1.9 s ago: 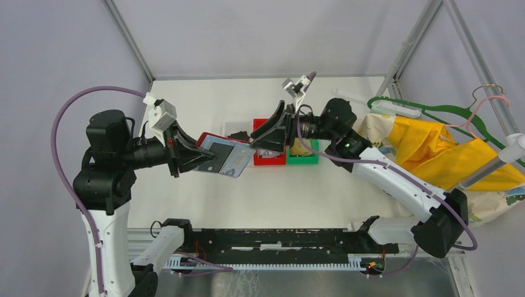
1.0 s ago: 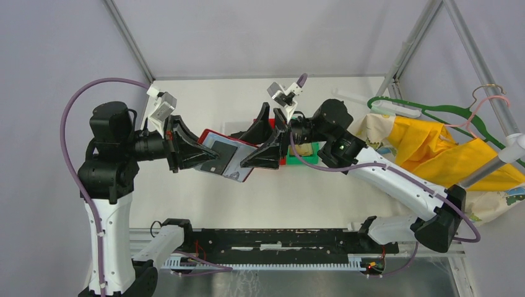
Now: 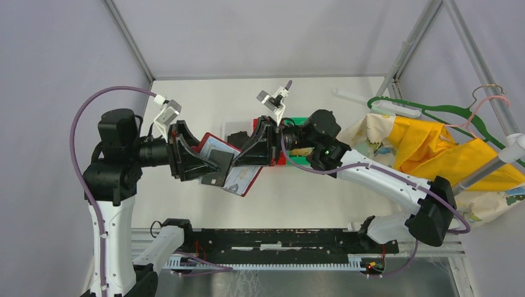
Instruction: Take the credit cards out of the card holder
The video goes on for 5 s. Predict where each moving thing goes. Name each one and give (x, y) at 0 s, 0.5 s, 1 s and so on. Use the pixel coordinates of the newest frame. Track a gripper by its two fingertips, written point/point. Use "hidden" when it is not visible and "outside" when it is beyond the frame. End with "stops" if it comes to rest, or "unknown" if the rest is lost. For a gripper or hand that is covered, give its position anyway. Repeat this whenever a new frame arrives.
red card holder with clear sleeves: (229, 164) (227, 163) (227, 159) (227, 158) (227, 159) (227, 158) (223, 140) (223, 137) (223, 138) (223, 143) (223, 146)
black credit card: (217, 167) (216, 165) (216, 159) (217, 158) (218, 158) (218, 156) (215, 140) (214, 137) (215, 140) (218, 145) (222, 147)
silver-white credit card: (242, 178) (240, 175) (240, 172) (240, 172) (240, 172) (240, 167) (235, 147) (235, 143) (235, 144) hidden (236, 159)
robot's left gripper: (221, 157)/(222, 167) (219, 163)/(220, 172) (220, 161)/(220, 167) (219, 150)/(221, 158) (220, 154)/(221, 158) (221, 156)/(221, 158) (217, 137)/(218, 138) (217, 135)/(218, 136) (219, 139)/(220, 140) (220, 146)/(222, 150) (222, 149)/(223, 152)
robot's right gripper: (231, 162)/(231, 161) (229, 157)/(229, 157) (230, 156)/(230, 156) (232, 157)/(231, 156) (232, 158)/(232, 158) (237, 148)/(235, 142) (257, 129)/(256, 119) (228, 152)/(227, 148) (221, 154)/(220, 151) (218, 154)/(218, 153) (224, 157)/(224, 157)

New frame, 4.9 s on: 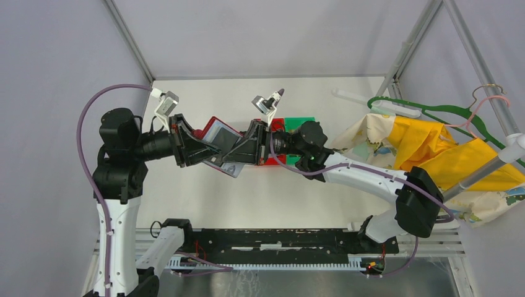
black credit card: (221, 147) (226, 147) (227, 146) (227, 148) (226, 150) (223, 150) (224, 150) (226, 150) (228, 152) (232, 152) (247, 153)
silver-white credit card: (236, 159) (238, 154) (239, 153) (241, 157) (241, 161) (238, 159) (239, 159) (240, 160) (241, 160) (240, 156) (239, 148)
robot's right gripper: (222, 156)/(222, 156) (228, 157)/(227, 156) (231, 151)/(230, 150) (234, 151)/(234, 151) (232, 154)/(232, 154) (227, 155)/(227, 155) (232, 153)/(231, 152) (234, 154)/(234, 154) (235, 156)/(235, 156) (234, 160)/(231, 157) (237, 159)/(237, 159)

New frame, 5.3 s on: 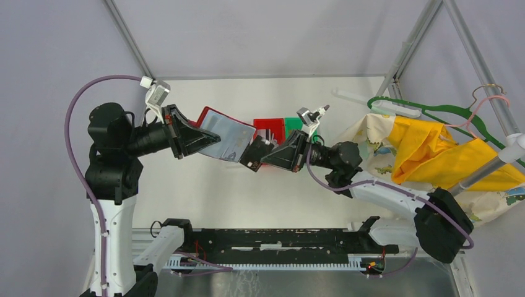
red card holder with clear sleeves: (224, 135) (223, 132) (222, 135) (223, 139) (222, 138) (220, 126) (219, 119) (219, 120) (221, 133) (219, 159) (204, 171)
black credit card: (257, 153) (256, 145) (245, 144) hidden hidden hidden (238, 148) (238, 148) (238, 148) hidden hidden
silver-white credit card: (238, 143) (235, 140) (234, 144) (235, 148) (235, 145) (235, 132) (236, 123) (236, 123) (236, 132) (235, 151) hidden
robot's left gripper: (220, 135)/(220, 136) (217, 131)/(218, 132) (217, 137)/(217, 138) (216, 141)/(217, 142) (216, 143)/(216, 144) (213, 129)/(213, 130) (214, 116)/(214, 117) (215, 118)/(216, 119) (203, 109)/(218, 124) (210, 139)/(219, 167) (215, 159)/(219, 174)
robot's right gripper: (260, 158)/(260, 158) (261, 147)/(261, 147) (241, 141)/(241, 141) (238, 143)/(238, 143) (234, 136)/(245, 131) (255, 128)/(270, 117) (262, 143)/(260, 129) (240, 141)/(238, 134) (239, 132)/(239, 132) (244, 166)/(244, 166) (228, 171)/(228, 171)

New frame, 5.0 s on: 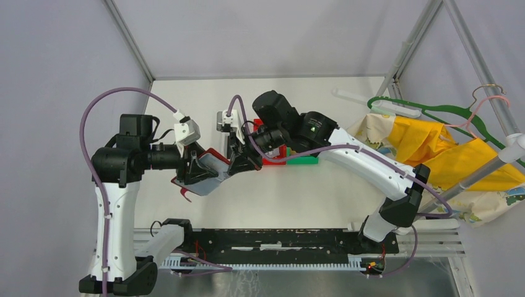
red card holder with clear sleeves: (203, 172) (206, 167) (214, 152) (218, 155) (223, 159) (231, 166) (235, 172) (237, 154) (239, 135) stops
robot's left gripper: (215, 160)/(219, 173) (221, 164)/(221, 164) (219, 139)/(219, 139) (219, 137)/(220, 138) (214, 143)/(223, 166) (218, 160)/(224, 180) (221, 170)/(223, 176) (224, 165)/(224, 165) (224, 138)/(224, 138) stops
robot's right gripper: (228, 171)/(228, 171) (233, 171)/(236, 151) (246, 156)/(242, 136) (225, 142)/(225, 142) (229, 155)/(229, 155) (235, 169)/(235, 169) (231, 164)/(231, 164) (236, 154)/(237, 140) (251, 139)/(251, 130) (239, 147)/(237, 141) (233, 148)/(231, 145)

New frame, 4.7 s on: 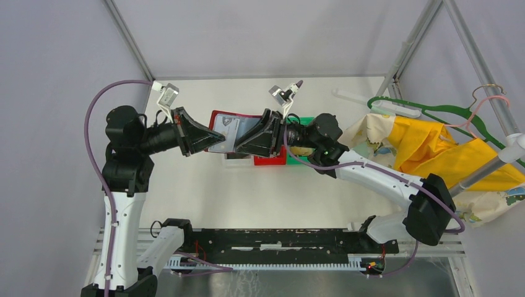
red card holder with clear sleeves: (238, 133) (235, 136) (231, 143) stops
silver-white credit card: (225, 133) (225, 137) (223, 143) (226, 144) (227, 144) (233, 146) (237, 147) (250, 143) (267, 139) stops
robot's left gripper: (225, 137)/(225, 137) (224, 140)/(225, 141) (225, 145)/(226, 149) (225, 144)/(225, 145) (225, 145)/(225, 146) (225, 144)/(225, 145) (225, 143)/(225, 143) (224, 140)/(224, 140) (223, 139)/(223, 139) (223, 142)/(223, 142) (222, 144)/(222, 144)
robot's right gripper: (235, 148)/(234, 144) (228, 147)/(228, 146) (225, 153)/(225, 153) (232, 156)/(232, 154) (234, 149)/(234, 147) (237, 148)/(237, 148) (242, 150)/(239, 145) (245, 148)/(245, 148) (276, 133)/(276, 133) (274, 138)/(274, 138) (268, 139)/(268, 139)

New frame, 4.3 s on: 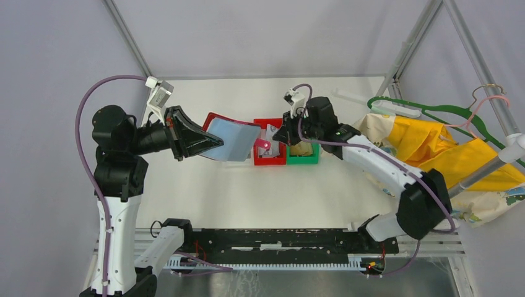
robot's right gripper: (274, 137)/(274, 137) (270, 137)/(270, 137) (264, 138)/(266, 137) (260, 121)/(278, 112) (273, 150)/(279, 132) (269, 160)/(264, 134) (256, 149)/(253, 130) (254, 154)/(249, 137) (261, 162)/(256, 148) (256, 155)/(254, 150) (251, 155)/(247, 142)

